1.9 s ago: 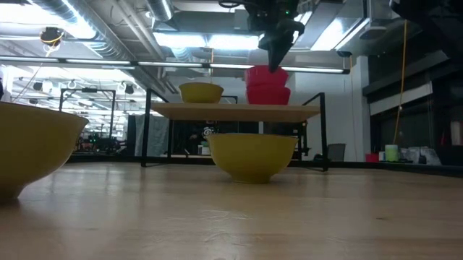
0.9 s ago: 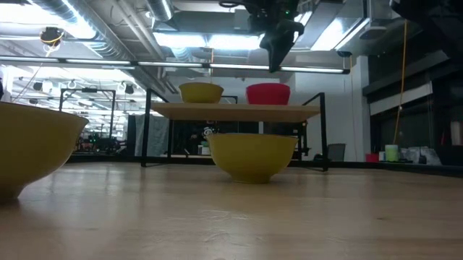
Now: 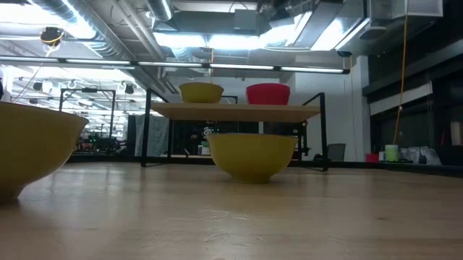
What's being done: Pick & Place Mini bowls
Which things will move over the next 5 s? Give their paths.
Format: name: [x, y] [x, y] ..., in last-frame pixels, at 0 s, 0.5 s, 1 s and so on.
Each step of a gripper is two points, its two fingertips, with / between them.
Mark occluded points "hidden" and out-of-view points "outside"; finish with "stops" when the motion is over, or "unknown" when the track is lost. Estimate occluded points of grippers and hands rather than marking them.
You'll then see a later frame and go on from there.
left gripper: outside outside [178, 10]/[182, 6] [180, 23]/[184, 19] [191, 28]/[195, 24] [201, 24]/[205, 21] [206, 19]/[211, 15] [212, 13]/[216, 9] [212, 21]/[217, 17] [217, 41]/[222, 36] [225, 63]/[230, 58]
right gripper: outside outside outside outside outside outside outside outside [363, 13]/[366, 9] [372, 30]/[375, 27] [378, 47]/[380, 43]

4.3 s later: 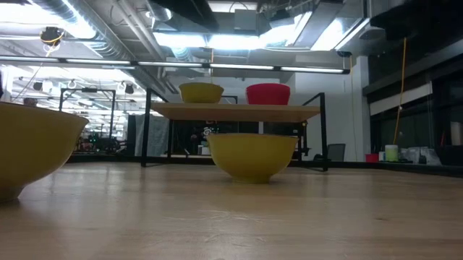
yellow mini bowl: [252, 157] [252, 157] [252, 157] [252, 157] [252, 157] [252, 157] [251, 157] [248, 157] [242, 146] [245, 107] [246, 65]
left gripper: [213, 32]/[218, 27] [222, 54]/[227, 50] [214, 94]/[234, 91] [206, 132]/[235, 127] [206, 150]/[229, 146] [210, 150]/[224, 147] [212, 152]/[220, 149] [212, 158]/[217, 154] [217, 146]/[220, 142] [221, 104]/[225, 100] [225, 60]/[228, 55]
right gripper: [370, 24]/[373, 20] [375, 40]/[378, 37] [377, 47]/[379, 43] stops

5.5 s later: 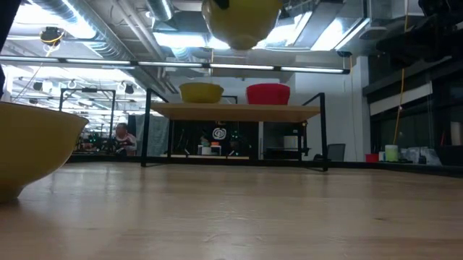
yellow mini bowl: [242, 15] [238, 9] [228, 18] [214, 36] [203, 53] [204, 64] [205, 71] [202, 74] [200, 77] stops
left gripper: [224, 9]/[227, 4] outside outside outside [201, 47]/[203, 44] [203, 59]/[205, 56] [205, 67]/[207, 64] [202, 71]/[204, 68] [200, 74]/[203, 71] [201, 76]/[203, 73] [201, 78]/[203, 75]
right gripper: [376, 46]/[378, 43] [375, 36]/[377, 32] [375, 41]/[377, 37] [376, 56]/[378, 53] [376, 69]/[378, 65] stops

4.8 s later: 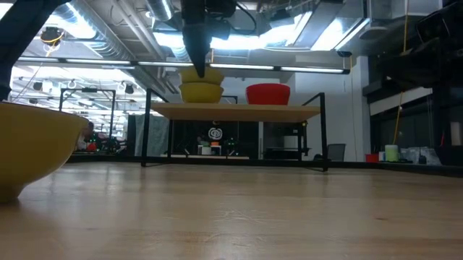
yellow mini bowl: [201, 80] [201, 80] [203, 80] [203, 66] [189, 25] [178, 0] [187, 13] [201, 46] [198, 48] [199, 63] [198, 72]
left gripper: [201, 78]/[203, 75] [201, 78]/[203, 75] [204, 78]/[206, 75] [204, 62]/[206, 59] outside outside [192, 7]/[194, 4] [204, 40]/[206, 38] [202, 43]/[204, 40] [201, 60]/[204, 57] [200, 71]/[202, 68]

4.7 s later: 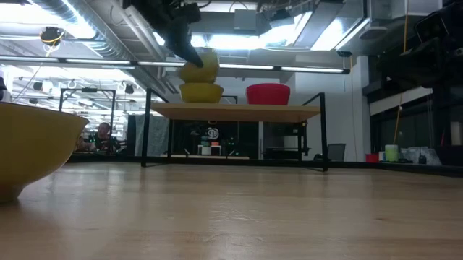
yellow mini bowl: [199, 69] [197, 74] [195, 80] [195, 80] [194, 82] [192, 85] stops
left gripper: [201, 67]/[203, 64] [199, 73]/[201, 70] [196, 79]/[198, 77] [195, 80]/[198, 77] [195, 80]/[197, 77] [194, 80]/[196, 76] [196, 74]/[198, 71] [195, 67]/[199, 64] [192, 73]/[198, 71] [190, 76]/[197, 75] [190, 79]/[195, 77]

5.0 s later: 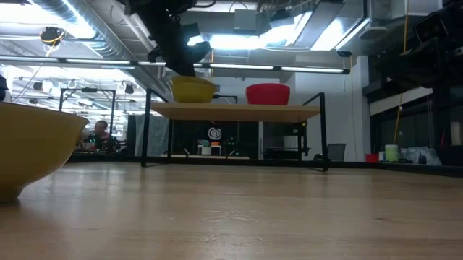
left gripper: [190, 79]/[195, 77] [188, 74]/[193, 72] [187, 69]/[190, 66] [191, 60]/[194, 58] [183, 67]/[187, 65] [179, 77]/[182, 74] [176, 80]/[179, 77] [173, 80]/[177, 77] [171, 81]/[176, 77] [169, 81]/[174, 77] [165, 60]/[177, 55]

